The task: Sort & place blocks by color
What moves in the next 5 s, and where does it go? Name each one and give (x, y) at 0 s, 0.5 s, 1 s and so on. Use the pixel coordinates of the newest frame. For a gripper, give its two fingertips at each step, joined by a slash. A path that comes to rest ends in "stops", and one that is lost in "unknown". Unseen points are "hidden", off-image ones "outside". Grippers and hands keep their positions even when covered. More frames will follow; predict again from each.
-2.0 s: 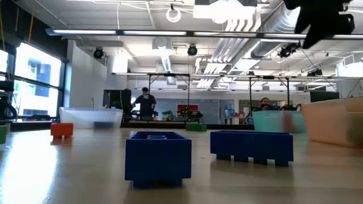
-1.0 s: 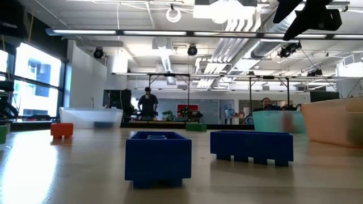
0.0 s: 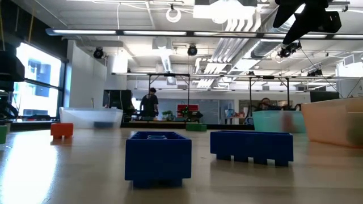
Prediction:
long red brick: hidden hidden hidden (42, 53) (136, 50) (161, 41) (161, 46) (161, 46) (166, 44) (175, 58) (208, 77)
robot's left gripper: outside outside outside (64, 75)/(52, 72) (136, 62)/(136, 61) (157, 48)/(158, 48) (154, 52)/(154, 53) (155, 52)/(155, 53) (159, 49)/(159, 50) stops
robot's right gripper: (276, 30)/(285, 44) (276, 30)/(285, 44) (270, 22)/(279, 39) (228, 3)/(236, 26) outside/(206, 4) outside (173, 2)/(183, 19) (160, 31)/(172, 47) (165, 42)/(170, 48) (175, 54)/(179, 58) (209, 76)/(213, 78)

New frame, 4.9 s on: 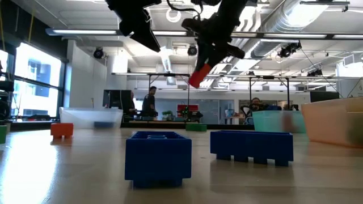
long red brick: (200, 75) (242, 85) (252, 89) (262, 93) (271, 99) (276, 110) (281, 122) (283, 127) stops
robot's left gripper: (159, 48)/(160, 51) (155, 52)/(158, 56) (154, 54)/(157, 57) (154, 53)/(157, 56) (154, 53)/(157, 56) (155, 52)/(158, 55) (156, 51)/(160, 54) (143, 61)/(148, 63) (124, 73)/(127, 72) (123, 73)/(125, 73) (120, 74)/(122, 72)
robot's right gripper: (199, 72)/(203, 74) (240, 82)/(243, 82) (262, 76)/(264, 74) (273, 79)/(277, 78) (266, 96)/(270, 96) (268, 103)/(272, 104) (265, 107)/(273, 108) (257, 91)/(265, 92) (254, 76)/(264, 81) (238, 42)/(248, 55) (214, 5)/(223, 34)

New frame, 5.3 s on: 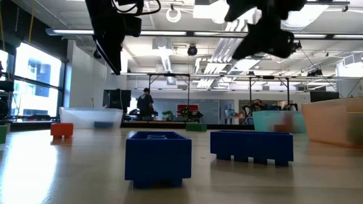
blue brick: (251, 147) (251, 147) (251, 147) (251, 147) (252, 146) (252, 145) (217, 109) (182, 73) (158, 41) (152, 17) (152, 8)
robot's left gripper: (120, 74)/(122, 71) (121, 74)/(122, 71) (121, 73)/(123, 71) (121, 73)/(123, 71) (121, 73)/(123, 71) (121, 74)/(122, 71) (122, 67)/(123, 64) (117, 39)/(116, 33) (109, 18)/(108, 10) (120, 9)/(124, 0) (134, 11)/(138, 2)
robot's right gripper: (229, 28)/(236, 60) (242, 51)/(248, 84) (242, 58)/(247, 76) (243, 110)/(249, 117) (259, 148)/(262, 147) (271, 159)/(273, 158) (255, 119)/(254, 119) (193, 82)/(195, 83) (159, 41)/(161, 43) (151, 19)/(152, 23) (151, 7)/(151, 12)

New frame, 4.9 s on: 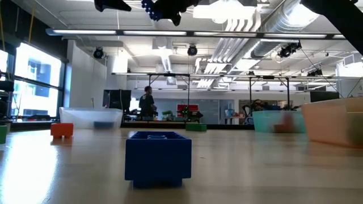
blue brick: (151, 10) (154, 8) (155, 10) (147, 27) (134, 54) (121, 79) (113, 97) (103, 109) (103, 111) (104, 118) (105, 119)
robot's left gripper: (131, 9)/outside (146, 12)/(151, 4) (150, 10)/(154, 3) (149, 13)/(151, 11) (129, 46)/(132, 45) (120, 76)/(123, 76) (111, 92)/(115, 92) (105, 105)/(109, 106) (100, 106)/(107, 107) (100, 100)/(108, 101) (97, 85)/(105, 85)
robot's right gripper: (151, 8)/(151, 13) (154, 7)/(153, 12) (154, 8)/(153, 12) (154, 13)/(154, 21) (163, 32)/(168, 40) (176, 42)/(183, 50) (177, 38)/(186, 47) (183, 42)/(196, 48) (195, 81)/(208, 82) (190, 92)/(201, 93) (187, 104)/(197, 104)

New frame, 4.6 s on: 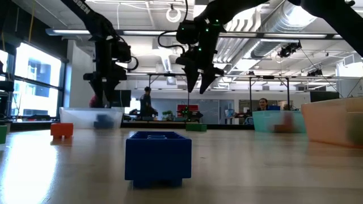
green brick: (196, 127) (196, 127) (196, 127) (197, 127) (202, 120) (210, 107) (219, 94) (249, 80) (290, 74) (320, 79) (340, 84)
robot's left gripper: (100, 97)/(108, 98) (96, 84)/(104, 84) (98, 78)/(106, 76) (103, 62)/(110, 59) (104, 60)/(110, 56) (109, 59)/(113, 55) (118, 56)/(121, 52) (119, 56)/(123, 52) (119, 56)/(124, 52) (121, 54)/(128, 49) (121, 51)/(126, 44)
robot's right gripper: (189, 92)/(200, 93) (187, 108)/(196, 109) (191, 125)/(201, 124) (200, 130)/(205, 129) (202, 124)/(207, 124) (198, 103)/(203, 102) (228, 94)/(233, 91) (256, 84)/(260, 81) (297, 76)/(303, 75) (336, 83)/(342, 85) (360, 85)/outside

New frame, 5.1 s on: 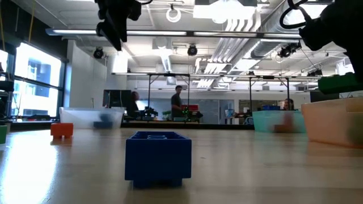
green brick: (343, 84) (348, 82) (343, 136) stops
red brick: (62, 130) (62, 130) (62, 130) (62, 130) (62, 130) (62, 130) (62, 130) (62, 130) (67, 130) (114, 91) (151, 60)
robot's left gripper: (120, 49)/(125, 42) (108, 48)/(116, 39) (95, 55)/(93, 48) (98, 53)/(78, 50) (107, 64)/(85, 61) (95, 98)/(69, 95) (84, 118)/(56, 117) (84, 128)/(55, 129) (79, 133)/(67, 134) (104, 115)/(97, 116) (166, 62)/(163, 58)
robot's right gripper: outside outside outside (359, 83)/outside (315, 67)/(324, 76) (292, 58)/(301, 68) (286, 61)/(296, 70) (283, 63)/(293, 71) (283, 63)/(293, 71) (268, 52)/(277, 64) (234, 6)/(235, 27)

